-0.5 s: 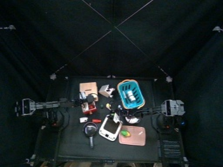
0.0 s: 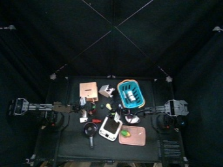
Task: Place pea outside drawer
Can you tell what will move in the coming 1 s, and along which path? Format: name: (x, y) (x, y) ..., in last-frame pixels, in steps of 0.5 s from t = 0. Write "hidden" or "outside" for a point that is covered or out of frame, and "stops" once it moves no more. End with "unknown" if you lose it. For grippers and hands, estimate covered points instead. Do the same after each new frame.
green pea pod: (93, 107) (102, 115) (102, 114)
robot's left gripper: (94, 107) (98, 115) (99, 113)

